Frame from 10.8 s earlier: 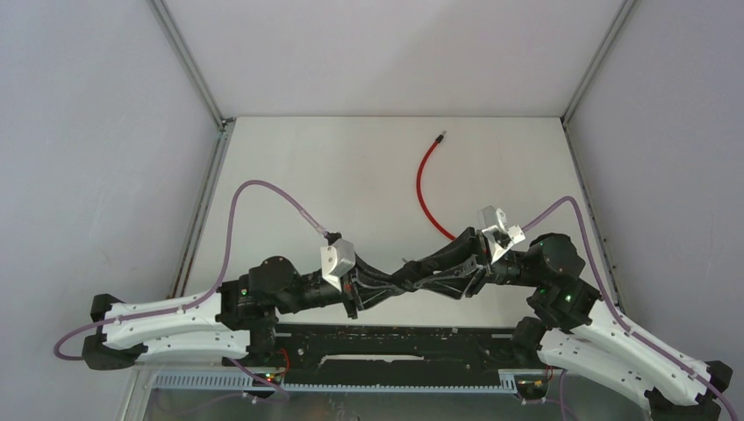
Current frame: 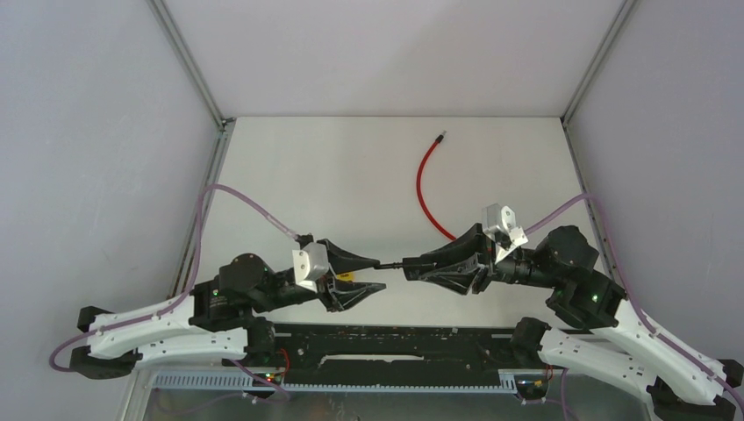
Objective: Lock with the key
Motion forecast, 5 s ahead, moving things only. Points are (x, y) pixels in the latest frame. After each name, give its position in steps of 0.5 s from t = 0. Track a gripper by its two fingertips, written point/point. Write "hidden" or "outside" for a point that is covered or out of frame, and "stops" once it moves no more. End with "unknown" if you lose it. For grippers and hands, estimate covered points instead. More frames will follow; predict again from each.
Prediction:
robot's left gripper: (382, 264)/(387, 284) (385, 273)/(387, 279) (390, 278)/(390, 278) (391, 277)/(391, 277) (389, 277)/(389, 277) (389, 279)/(389, 279) (387, 278)/(387, 278) (384, 277)/(384, 277) (377, 280)/(377, 280) (383, 278)/(383, 278) (381, 267)/(385, 283)
robot's right gripper: (419, 270)/(420, 258) (419, 272)/(420, 260) (422, 276)/(423, 263) (421, 275)/(422, 262) (419, 274)/(419, 261) (417, 276)/(418, 263) (411, 275)/(412, 262) (408, 274)/(409, 260) (404, 280)/(405, 267) (399, 288)/(399, 275) (408, 281)/(409, 269)

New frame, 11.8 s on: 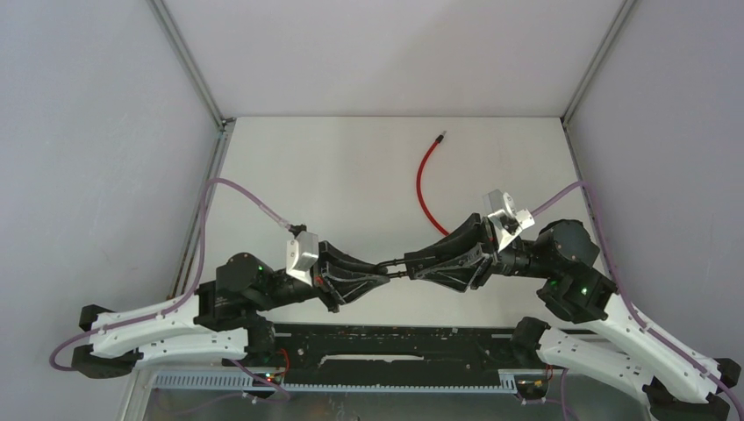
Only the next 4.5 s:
robot's right gripper: (415, 269)/(414, 255) (416, 269)/(415, 256) (416, 269)/(415, 255) (421, 273)/(421, 258) (419, 274)/(419, 259) (415, 273)/(415, 257) (411, 272)/(412, 256) (399, 282)/(399, 268) (400, 290)/(400, 276) (400, 291)/(399, 278)

